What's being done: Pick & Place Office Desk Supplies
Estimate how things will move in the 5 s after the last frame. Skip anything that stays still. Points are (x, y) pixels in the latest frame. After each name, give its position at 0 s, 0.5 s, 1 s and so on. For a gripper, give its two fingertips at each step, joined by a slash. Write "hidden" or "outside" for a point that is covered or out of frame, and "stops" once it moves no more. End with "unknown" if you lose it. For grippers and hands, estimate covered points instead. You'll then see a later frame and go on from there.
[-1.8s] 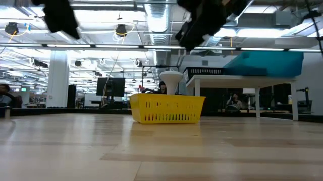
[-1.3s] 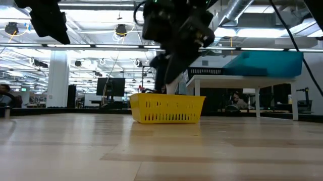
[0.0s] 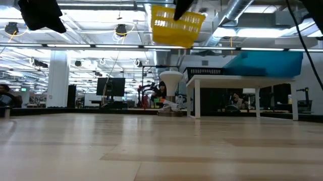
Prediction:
yellow plastic basket: (177, 27) (191, 43) (200, 53) (209, 63) (209, 66) stops
robot's left gripper: (63, 32)/(59, 18) (71, 30)/(69, 16) (76, 29)/(76, 15) (83, 30)/(85, 16) (87, 29)/(90, 15) (87, 29)/(89, 15) (87, 29)/(89, 15) (86, 29)/(89, 15) (89, 31)/(91, 19) (57, 54)/(55, 46) (91, 62)/(89, 55)
robot's right gripper: (175, 21)/(175, 22) (190, 37)/(190, 37) (201, 54)/(201, 54) (210, 60)/(210, 60) (210, 64)/(210, 64) (211, 64)/(211, 64) (214, 63)/(213, 63) (216, 62)/(215, 62) (201, 7)/(200, 11) outside outside

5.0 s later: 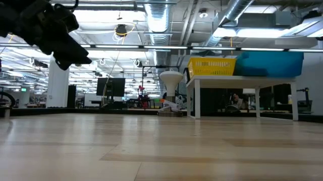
robot's left gripper: (91, 62)/(89, 55) (81, 62)/(77, 56) (81, 66)/(78, 62) (81, 70)/(79, 65) stops
robot's right gripper: outside outside outside outside outside/(179, 0) (233, 7)/(229, 11) (254, 21)/(250, 24) (263, 31)/(258, 33) (261, 49)/(258, 52) stops

